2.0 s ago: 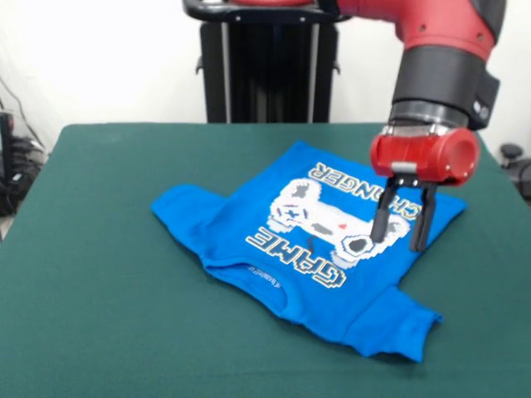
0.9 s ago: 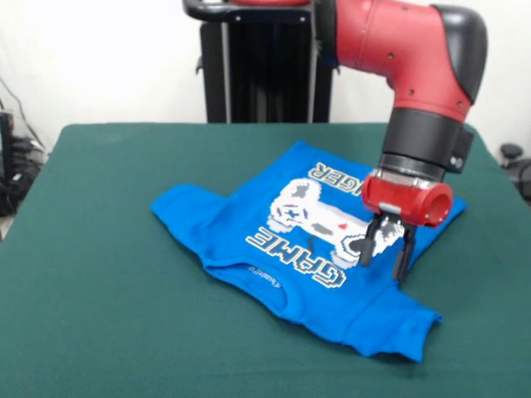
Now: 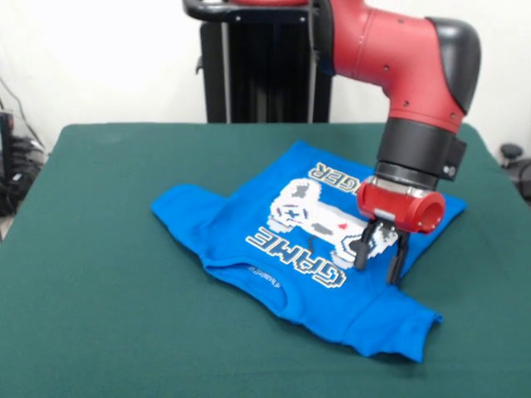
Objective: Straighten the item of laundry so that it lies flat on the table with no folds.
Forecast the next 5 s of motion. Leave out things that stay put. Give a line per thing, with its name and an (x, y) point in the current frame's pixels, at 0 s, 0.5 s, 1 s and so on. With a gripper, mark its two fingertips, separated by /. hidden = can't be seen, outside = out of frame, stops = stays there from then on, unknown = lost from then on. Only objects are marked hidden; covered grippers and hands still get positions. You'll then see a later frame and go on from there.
blue printed T-shirt: (314, 242) (314, 242) (314, 243) (314, 246) (314, 247) (314, 247) (314, 247) (314, 247) (314, 247) (316, 252) (319, 262)
gripper: (383, 284)/(359, 272) (377, 285)/(354, 273) (376, 292)/(352, 280) (377, 300)/(353, 288) (383, 315)/(360, 302) (386, 319)/(361, 306) (391, 325)/(366, 312) (394, 339)/(368, 325) (396, 343)/(370, 329) (395, 355)/(369, 340) (403, 378)/(375, 363)

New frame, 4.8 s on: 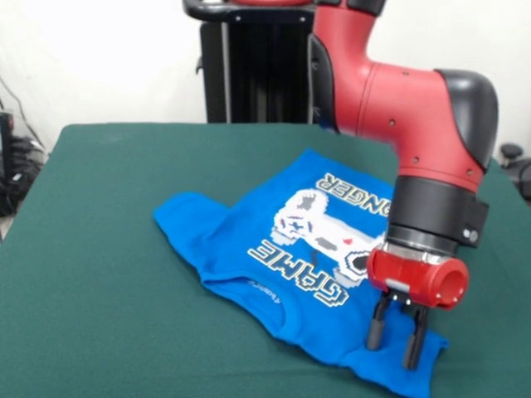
gripper: (399, 368)/(372, 353) (406, 386)/(377, 371) (405, 381)/(376, 366) (388, 321)/(362, 307) (392, 292)/(365, 281) (416, 291)/(387, 279) (422, 284)/(393, 272) (405, 272)/(379, 260) (397, 255)/(372, 244) (389, 233)/(364, 224) (366, 227)/(342, 219)

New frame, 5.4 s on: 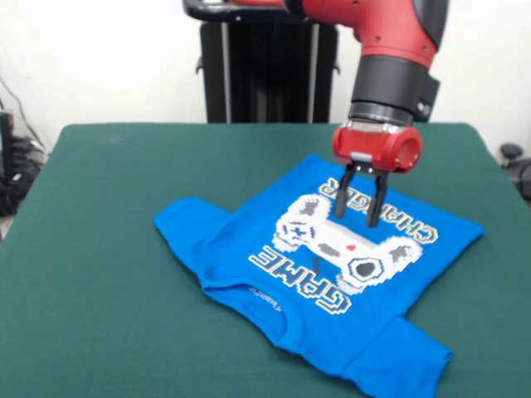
gripper: (363, 226)/(339, 218) (361, 226)/(337, 219) (361, 222)/(337, 216) (359, 228)/(336, 222) (353, 233)/(330, 227) (350, 235)/(328, 228) (350, 230)/(328, 224) (354, 223)/(333, 218) (355, 219)/(333, 214) (357, 212)/(336, 206) (341, 206)/(321, 201)

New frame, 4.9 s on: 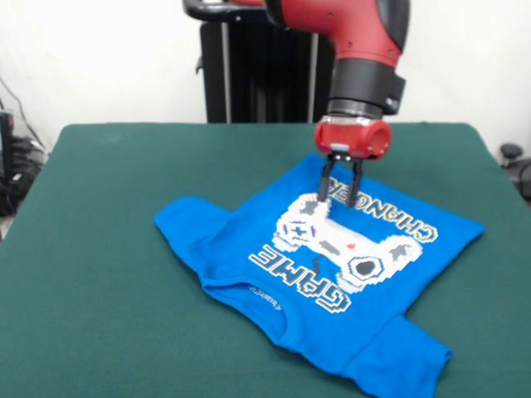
gripper: (346, 206)/(325, 202) (301, 207)/(285, 201) (300, 212)/(284, 205) (303, 212)/(286, 206) (298, 212)/(280, 206) (285, 208)/(268, 203) (274, 204)/(257, 198) (260, 208)/(244, 201) (256, 214)/(240, 208) (246, 223)/(230, 216) (233, 228)/(217, 220)

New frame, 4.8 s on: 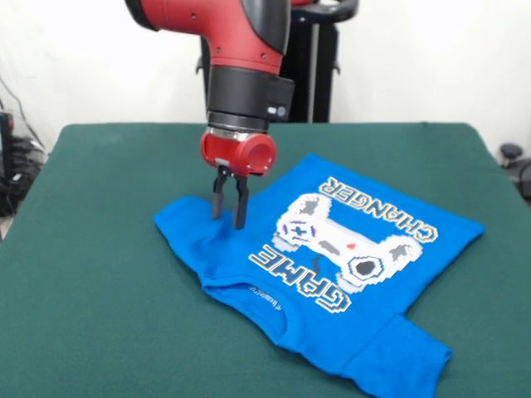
gripper: (240, 224)/(224, 217) (234, 231)/(218, 223) (253, 251)/(235, 244) (250, 248)/(231, 242) (250, 248)/(231, 244) (228, 224)/(210, 219) (194, 182)/(178, 177) (221, 186)/(202, 182) (239, 205)/(220, 201) (231, 212)/(214, 208) (246, 220)/(229, 217)

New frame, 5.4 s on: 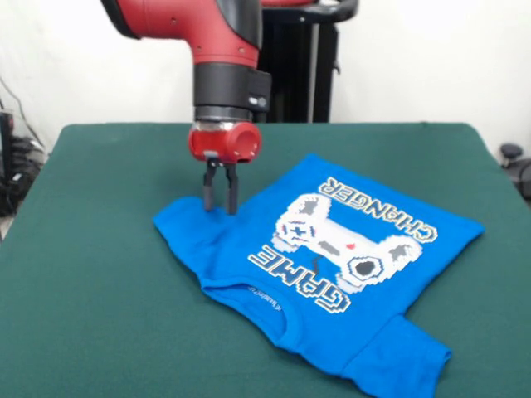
gripper: (227, 213)/(211, 210) (178, 193)/(164, 191) (215, 206)/(199, 204) (237, 216)/(221, 215) (233, 214)/(217, 213) (229, 213)/(213, 212) (226, 212)/(211, 211) (193, 198)/(178, 197) (199, 195)/(182, 194) (218, 198)/(200, 198) (209, 202)/(193, 201)

